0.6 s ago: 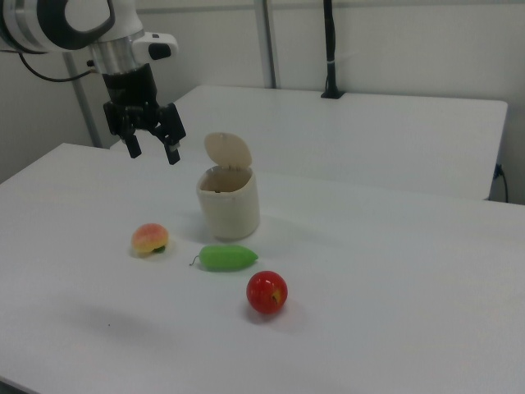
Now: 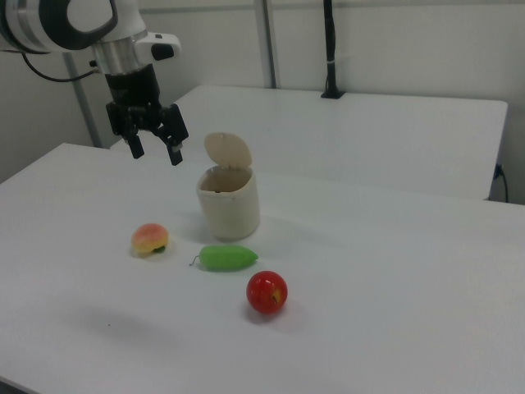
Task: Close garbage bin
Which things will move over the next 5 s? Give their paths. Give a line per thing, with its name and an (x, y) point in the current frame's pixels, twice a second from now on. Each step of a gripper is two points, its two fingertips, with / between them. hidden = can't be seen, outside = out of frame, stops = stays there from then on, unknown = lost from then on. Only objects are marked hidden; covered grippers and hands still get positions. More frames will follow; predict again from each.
black robot gripper: (139, 157)/(177, 163) (146, 162)/(171, 166) (153, 168)/(165, 168) (163, 165)/(168, 164) (178, 152)/(183, 151) (197, 133)/(202, 134) (216, 115)/(220, 116) (220, 119)/(224, 120) (223, 125)/(226, 126) (219, 136)/(223, 136) (215, 146)/(219, 147)

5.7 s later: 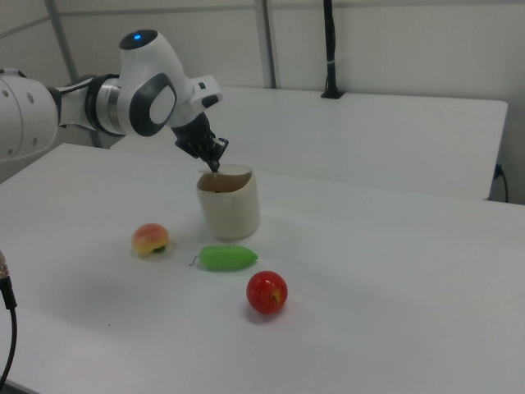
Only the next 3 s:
black robot gripper: (213, 172)/(217, 171) (215, 186)/(219, 186) (215, 189)/(219, 189) (215, 190)/(219, 190) (216, 190)/(220, 189) (194, 181)/(199, 180) (171, 171)/(176, 170)

